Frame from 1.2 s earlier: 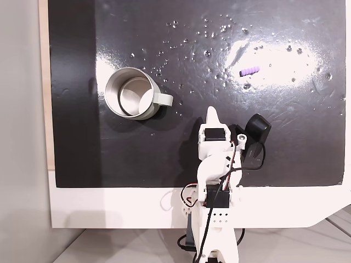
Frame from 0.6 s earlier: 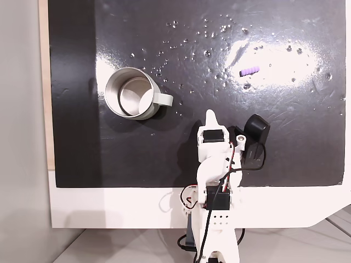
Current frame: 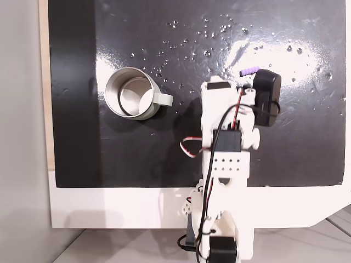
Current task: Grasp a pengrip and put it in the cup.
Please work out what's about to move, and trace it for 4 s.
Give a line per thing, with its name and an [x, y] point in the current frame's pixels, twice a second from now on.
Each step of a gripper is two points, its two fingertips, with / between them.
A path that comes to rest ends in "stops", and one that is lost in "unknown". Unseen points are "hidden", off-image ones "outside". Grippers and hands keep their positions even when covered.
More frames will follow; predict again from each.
gripper: [215, 85]/[215, 84] [218, 72]/[218, 70] [224, 61]/[224, 58] [236, 77]/[237, 71] [244, 78]/[247, 61] [250, 79]/[252, 71] [254, 75]/[255, 74] [194, 90]/[194, 90] [128, 94]/[128, 94]

